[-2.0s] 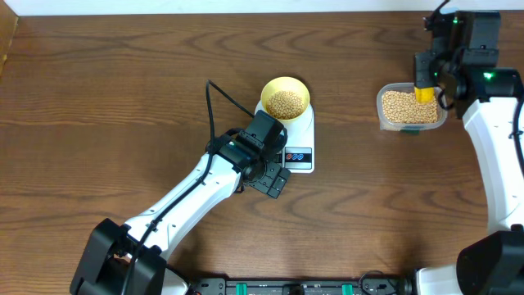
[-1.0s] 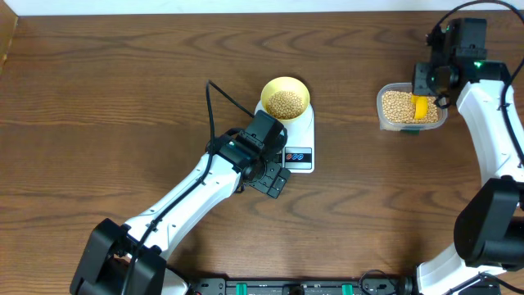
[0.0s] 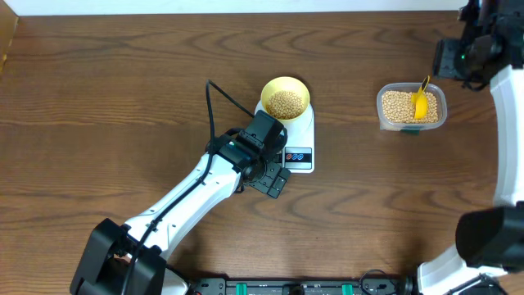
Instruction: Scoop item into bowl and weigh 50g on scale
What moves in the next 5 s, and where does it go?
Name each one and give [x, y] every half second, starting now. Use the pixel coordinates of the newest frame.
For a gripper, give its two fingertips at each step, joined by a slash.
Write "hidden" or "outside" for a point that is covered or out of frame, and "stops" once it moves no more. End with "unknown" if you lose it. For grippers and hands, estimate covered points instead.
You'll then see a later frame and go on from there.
robot's right gripper: [436, 64]/[467, 68] [417, 82]/[442, 85] [420, 98]/[432, 100] [418, 102]/[435, 105] [417, 104]/[428, 105] [418, 104]/[427, 105] [422, 103]/[422, 103] [422, 98]/[422, 98] [413, 101]/[413, 101] [421, 100]/[421, 100] [435, 100]/[435, 100]

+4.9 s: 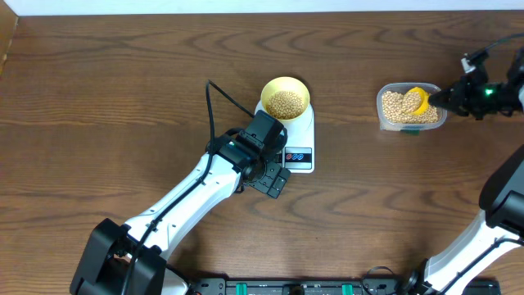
yellow plastic scoop: [421, 101] [427, 94] [420, 83] [413, 71] [406, 60] [372, 59] [341, 61] [319, 72] [303, 86] [299, 88] [295, 90]
robot's right gripper: [432, 100]/[432, 100] [440, 96]/[440, 96] [439, 90]/[439, 90] [439, 77]/[439, 77] [419, 66]/[419, 66] [385, 61]/[385, 61] [353, 64]/[353, 64] [332, 70]/[332, 70] [311, 71]/[311, 71] [305, 73]/[305, 73] [301, 74]/[301, 74]

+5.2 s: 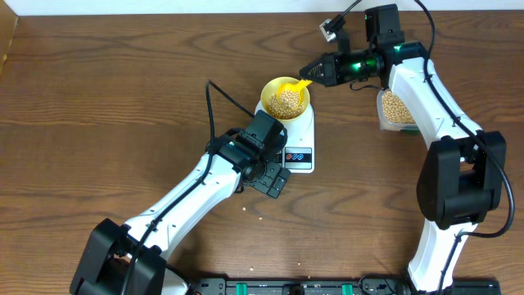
yellow plastic scoop: [293, 91] [297, 86] [297, 81] [291, 80] [287, 77] [291, 68] [294, 59] [295, 52] [295, 49] [297, 47] [302, 46]
robot's left gripper: [247, 164]/[280, 183] [247, 164]/[280, 183] [247, 164]/[280, 183] [247, 164]/[280, 183] [247, 164]/[280, 183] [247, 164]/[280, 183] [247, 164]/[280, 183] [245, 162]/[277, 182] [243, 163]/[276, 183] [224, 124]/[261, 136] [91, 83]/[129, 64]
robot's right gripper: [302, 73]/[302, 73] [306, 65]/[306, 65] [295, 67]/[295, 67] [288, 66]/[288, 66] [294, 61]/[294, 61] [298, 57]/[298, 57] [304, 45]/[304, 45] [303, 33]/[303, 33] [302, 31]/[302, 31] [303, 32]/[303, 32] [308, 27]/[308, 27]

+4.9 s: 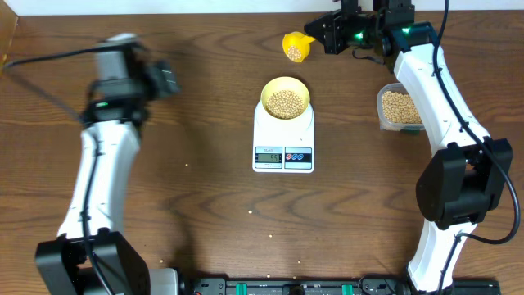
yellow plastic scoop: [300, 45] [307, 49] [314, 52] [355, 67] [397, 81] [439, 95] [434, 95] [425, 88] [389, 73] [330, 54] [303, 66]
robot's left gripper: [117, 81]/[156, 67] [84, 92]/[120, 72] [109, 113]/[144, 94] [116, 114]/[152, 96] [117, 114]/[152, 95] [118, 114]/[153, 95] [118, 114]/[153, 95] [119, 112]/[154, 93] [194, 128]/[226, 132] [248, 152]/[276, 179] [251, 158]/[279, 183]
robot's right gripper: [307, 28]/[307, 28] [308, 26]/[308, 26] [328, 31]/[328, 31] [395, 52]/[395, 52] [446, 82]/[446, 82] [457, 74]/[457, 74] [429, 73]/[429, 73] [430, 71]/[430, 71] [381, 31]/[381, 31] [330, 33]/[330, 33] [303, 48]/[303, 48]

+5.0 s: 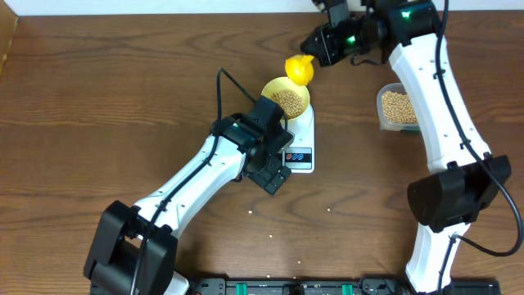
yellow plastic scoop: [301, 67] [289, 82] [288, 88] [286, 95] [285, 102] [283, 94] [284, 88] [285, 89] [282, 96] stops
robot's right gripper: [303, 50]/[303, 50] [286, 66]/[286, 66] [283, 72]/[283, 72] [282, 80]/[282, 80] [277, 94]/[277, 94] [281, 82]/[281, 82] [286, 74]/[286, 74] [281, 78]/[281, 78] [280, 91]/[280, 91] [279, 99]/[279, 99] [283, 96]/[283, 96]

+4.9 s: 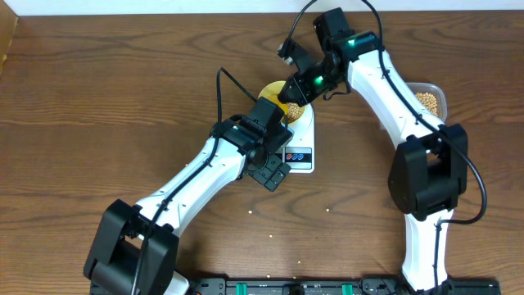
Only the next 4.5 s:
yellow plastic scoop: [278, 100] [287, 90] [295, 81] [295, 70] [299, 61] [301, 48] [302, 41] [321, 36] [367, 46] [414, 69]
robot's right gripper: [281, 98]/[281, 98] [292, 84]/[292, 84] [306, 71]/[306, 71] [304, 62]/[304, 62] [316, 52]/[316, 52] [317, 39]/[317, 39] [317, 32]/[317, 32] [333, 29]/[333, 29] [389, 43]/[389, 43] [439, 69]/[439, 69]

